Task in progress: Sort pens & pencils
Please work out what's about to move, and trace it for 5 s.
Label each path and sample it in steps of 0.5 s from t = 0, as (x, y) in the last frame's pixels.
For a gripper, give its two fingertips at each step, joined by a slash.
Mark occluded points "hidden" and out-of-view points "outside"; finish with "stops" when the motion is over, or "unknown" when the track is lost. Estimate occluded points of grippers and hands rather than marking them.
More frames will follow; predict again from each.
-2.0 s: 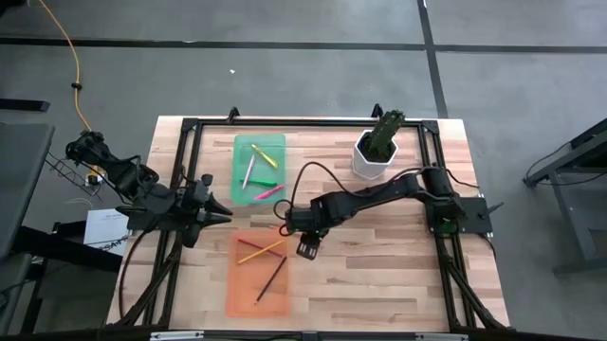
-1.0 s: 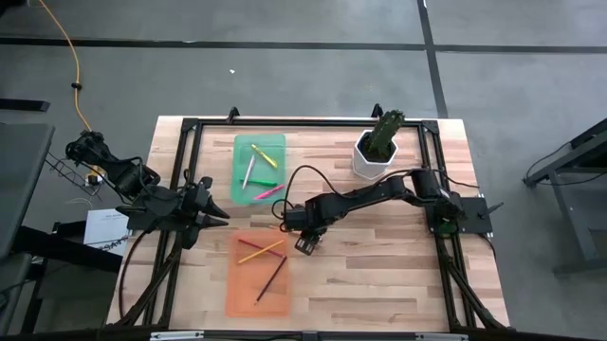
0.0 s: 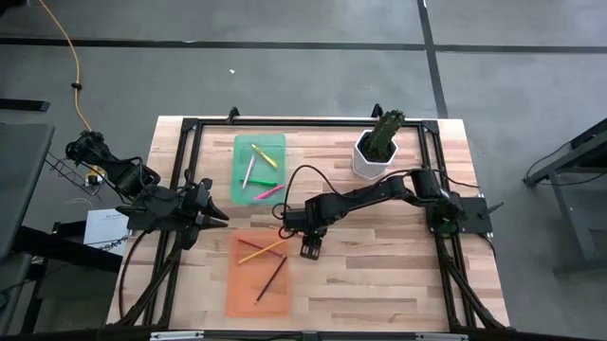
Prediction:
robot's right gripper: (310, 242)/(312, 235) (311, 245)/(311, 238) (311, 243)/(312, 235) (298, 220)/(300, 212) (298, 208)/(300, 201) (306, 197)/(306, 190) (306, 195)/(306, 188) (306, 195)/(306, 188) (306, 195)/(306, 188) (308, 199)/(307, 192) (308, 199)/(307, 193)

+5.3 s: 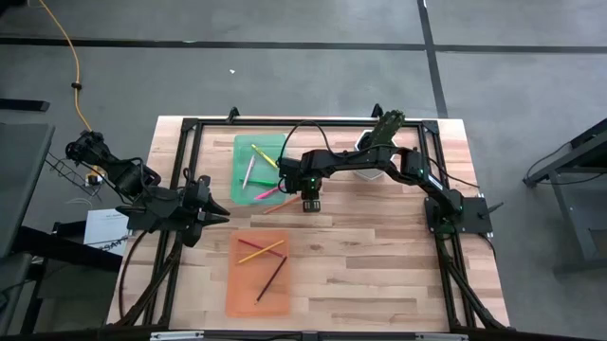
orange pencil: (285, 204) (283, 199) (281, 205) (268, 204) (250, 193) (234, 171) (230, 146) (233, 138) (235, 146) (237, 154) (238, 170)
robot's left gripper: (230, 215)/(229, 220) (230, 215)/(229, 220) (229, 216)/(229, 221) (229, 216)/(229, 221) (229, 203)/(228, 208) (207, 164)/(206, 169) (205, 163)/(205, 168) (206, 164)/(206, 169) (221, 170)/(222, 175) (236, 174)/(236, 179) (247, 180)/(247, 185)
robot's right gripper: (308, 198)/(307, 194) (308, 198)/(308, 196) (308, 203)/(307, 202) (298, 208)/(298, 207) (287, 205)/(287, 205) (261, 182)/(261, 181) (253, 166)/(254, 166) (262, 150)/(262, 149) (267, 157)/(267, 156) (266, 171)/(267, 171) (266, 183)/(266, 182)

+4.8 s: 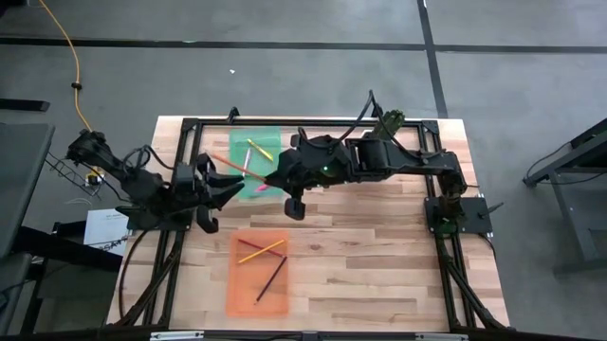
orange pencil: (238, 168) (238, 173) (235, 178) (237, 177) (238, 177) (238, 177) (238, 178) (238, 176) (238, 174) (241, 177) (246, 183)
robot's left gripper: (244, 179)/(245, 184) (253, 184)/(253, 190) (253, 183)/(253, 188) (257, 181)/(258, 186) (258, 183)/(258, 189) (257, 184)/(257, 190) (257, 184)/(257, 190) (257, 185)/(257, 187) (257, 186)/(257, 187) (257, 186)/(257, 188) (262, 193)/(262, 194)
robot's right gripper: (266, 180)/(266, 179) (266, 186)/(266, 185) (266, 190)/(266, 189) (266, 193)/(266, 192) (265, 193)/(265, 192) (265, 193)/(265, 192) (265, 193)/(265, 192) (265, 192)/(265, 192) (264, 193)/(264, 191) stops

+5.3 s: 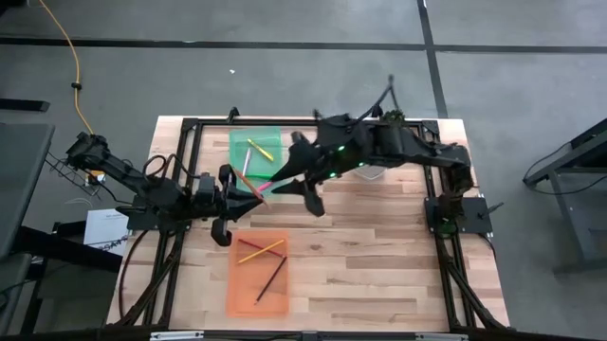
orange pencil: (249, 187) (249, 191) (249, 196) (250, 230) (249, 238) (252, 250) (255, 255) (259, 259) (262, 260) (262, 265) (262, 265)
robot's left gripper: (263, 198)/(263, 200) (261, 201)/(260, 203) (260, 207)/(260, 208) (251, 235)/(251, 237) (246, 245)/(245, 246) (244, 259)/(244, 261) (249, 264)/(249, 265) (247, 270)/(248, 272) (245, 271)/(245, 272) (245, 269)/(246, 273) (258, 261)/(259, 268)
robot's right gripper: (271, 191)/(270, 182) (304, 166)/(303, 156) (318, 167)/(317, 157) (323, 176)/(322, 168) (323, 177)/(322, 169) (323, 182)/(323, 174) (325, 191)/(324, 182) (327, 198)/(326, 190) stops

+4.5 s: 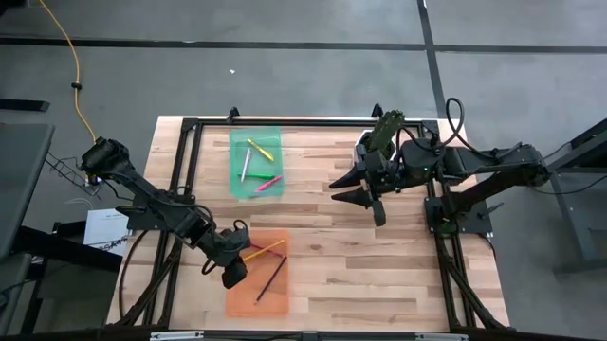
robot's left gripper: (245, 269)/(246, 273) (258, 261)/(259, 268) (244, 189)/(245, 197) (247, 161)/(249, 170) (248, 149)/(249, 157) (239, 153)/(241, 162) (235, 167)/(236, 175) (235, 175)/(236, 183) (244, 185)/(245, 193) (249, 196)/(249, 203) (249, 202)/(248, 209)
robot's right gripper: (331, 197)/(329, 188) (331, 197)/(329, 188) (362, 170)/(359, 161) (359, 164)/(358, 156) (358, 155)/(357, 147) (357, 150)/(357, 143) (357, 147)/(357, 141) (357, 144)/(358, 138) stops

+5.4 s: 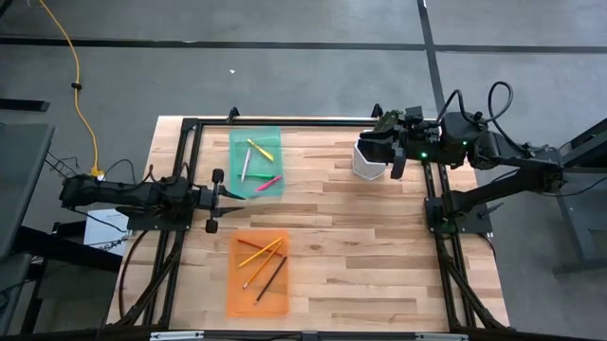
robot's right gripper: (357, 141)/(358, 135) (354, 141)/(355, 136) (354, 142)/(355, 137) (375, 141)/(374, 135) (426, 148)/(423, 138) (456, 152)/(453, 142) (430, 174)/(427, 165) (415, 185)/(413, 177) (407, 194)/(405, 186) (383, 209)/(381, 202) (379, 214)/(378, 207)

